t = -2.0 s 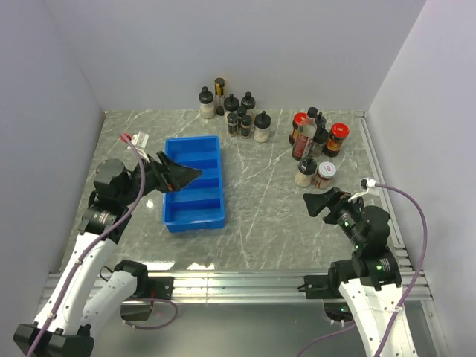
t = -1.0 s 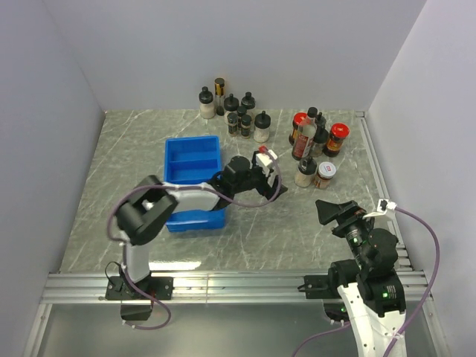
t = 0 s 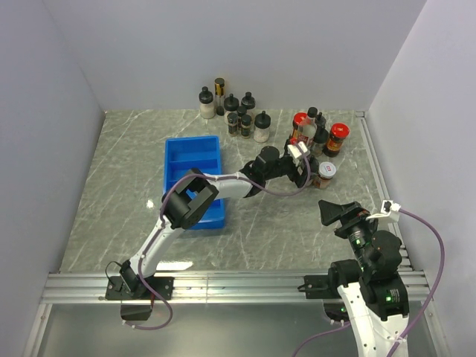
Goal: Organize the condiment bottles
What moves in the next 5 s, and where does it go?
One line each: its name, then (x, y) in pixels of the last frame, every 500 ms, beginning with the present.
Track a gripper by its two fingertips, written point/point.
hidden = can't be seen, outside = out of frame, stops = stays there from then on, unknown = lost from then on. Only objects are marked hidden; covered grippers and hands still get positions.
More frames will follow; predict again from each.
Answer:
black-lidded jar of beige powder: (306, 172) (306, 172) (295, 175) hidden (198, 190) (192, 197) (181, 210) hidden hidden hidden (184, 217)
robot's left gripper: (306, 158)/(317, 176) (305, 159)/(316, 175) (305, 161)/(313, 174) (273, 162)/(285, 174) (207, 154)/(225, 159) (173, 188)/(191, 188) (163, 195)/(181, 191) (161, 200)/(179, 197) (163, 202)/(181, 198) (166, 203)/(184, 199) (166, 208)/(185, 203)
robot's right gripper: (321, 200)/(338, 209) (321, 200)/(338, 209) (321, 200)/(337, 209) (319, 201)/(335, 210) (315, 201)/(331, 208) (310, 202)/(325, 209) (307, 203)/(322, 210) stops

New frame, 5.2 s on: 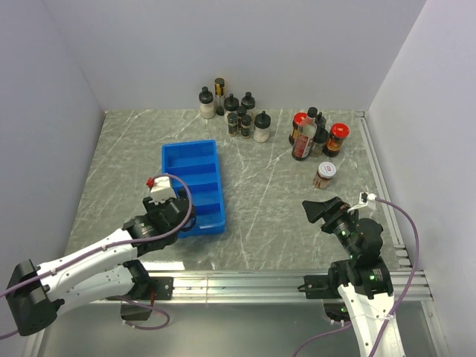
robot's left gripper: (164, 208)/(185, 202) (162, 190)/(174, 186) (180, 178)/(186, 177) (164, 180)/(173, 176) (158, 187)/(167, 183) (156, 191)/(165, 187) (156, 193)/(164, 189) (157, 195)/(165, 191) (157, 195)/(166, 191) (155, 196)/(170, 190) (158, 198)/(173, 192)
robot's right gripper: (304, 201)/(319, 209) (304, 201)/(319, 209) (315, 194)/(332, 205) (280, 189)/(300, 192) (227, 172)/(248, 168) (211, 174)/(229, 170) (220, 177)/(222, 177) (225, 180)/(227, 180) (216, 184)/(233, 185) (240, 142)/(262, 145) (250, 126)/(272, 127)

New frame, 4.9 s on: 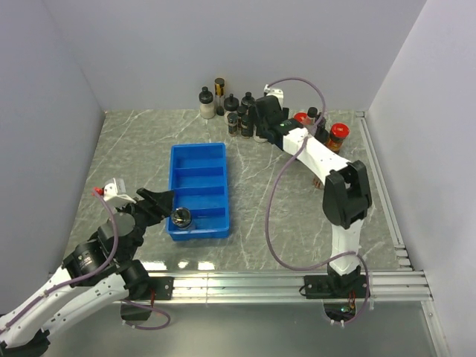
black-lidded jar of white grains: (262, 127) (262, 127) (262, 127) (262, 127) (262, 128) (264, 133) (265, 156) (235, 180) (217, 205) (207, 214) hidden
robot's left gripper: (157, 197)/(172, 191) (160, 200)/(176, 194) (162, 202)/(178, 197) (164, 204)/(180, 198) (163, 204)/(179, 198) (162, 205)/(177, 199) (159, 205)/(175, 200) (154, 204)/(169, 198) (151, 203)/(167, 197) stops
robot's right gripper: (253, 129)/(275, 130) (251, 117)/(272, 119) (252, 109)/(272, 112) (254, 113)/(273, 116) (257, 118)/(272, 121) (260, 121)/(275, 125) (260, 141)/(277, 143) (224, 170)/(242, 167) (203, 195)/(220, 189) (195, 208)/(213, 201) (198, 211)/(216, 205)

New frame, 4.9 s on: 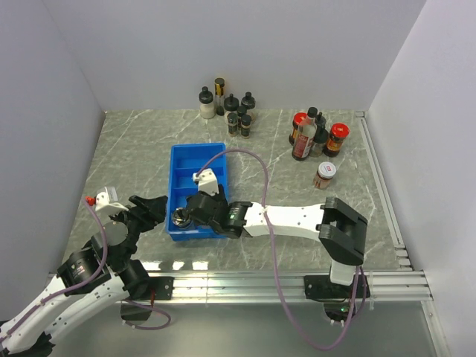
tall glass bottle with red label: (304, 135) (304, 135) (304, 135) (304, 135) (304, 135) (304, 135) (304, 135) (304, 135) (300, 136) (275, 138) (271, 139)
robot's left gripper: (150, 203)/(165, 196) (150, 203)/(165, 196) (150, 204)/(167, 196) (152, 203)/(171, 195) (157, 201)/(175, 193) (155, 202)/(173, 194) (153, 204)/(170, 196) (151, 206)/(169, 198) (151, 207)/(168, 198) (149, 208)/(165, 199) (148, 209)/(164, 200)
robot's right gripper: (196, 210)/(214, 204) (199, 211)/(217, 205) (199, 197)/(223, 191) (288, 164)/(311, 171) (301, 135)/(326, 140) (299, 108)/(323, 113) (300, 113)/(321, 117) (306, 114)/(314, 116) (300, 115)/(309, 116) (274, 116)/(283, 116) (270, 116)/(282, 117)

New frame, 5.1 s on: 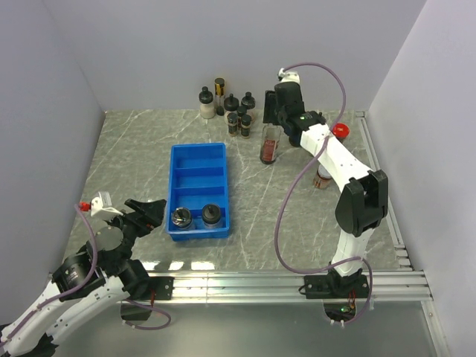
clear black-lidded jar: hidden (318, 142) (318, 142) (318, 142) (318, 142) (318, 142) (318, 142) (317, 142) (302, 146) (256, 158) (215, 169)
robot's left gripper: (148, 209)/(164, 200) (146, 209)/(162, 200) (146, 209)/(162, 200) (146, 209)/(162, 200) (146, 209)/(162, 200) (145, 209)/(162, 200) (146, 209)/(162, 199) (145, 209)/(162, 199) (144, 209)/(160, 199) (143, 208)/(158, 199) (138, 208)/(151, 199)
robot's right gripper: (268, 114)/(283, 114) (282, 113)/(305, 116) (325, 118)/(344, 130) (315, 131)/(334, 141) (314, 129)/(331, 139) (313, 133)/(330, 142) (315, 132)/(330, 139) (315, 140)/(330, 147) (307, 127)/(325, 135) (250, 156)/(269, 155) (192, 155)/(210, 149)

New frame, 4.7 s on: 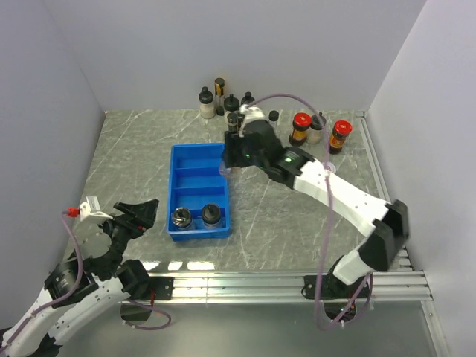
clear black-lidded jar: (228, 163) (203, 175) (180, 186) (182, 191) (183, 195) (183, 196) (184, 197) (184, 198) (184, 198) hidden hidden
robot's right gripper: (223, 155)/(242, 151) (178, 165)/(197, 159) (171, 180)/(189, 173) (174, 191)/(192, 184) (171, 191)/(189, 184) (168, 187)/(186, 180) (175, 190)/(193, 183) (175, 189)/(192, 182) (175, 186)/(193, 179) (175, 189)/(192, 182) (174, 193)/(191, 187)

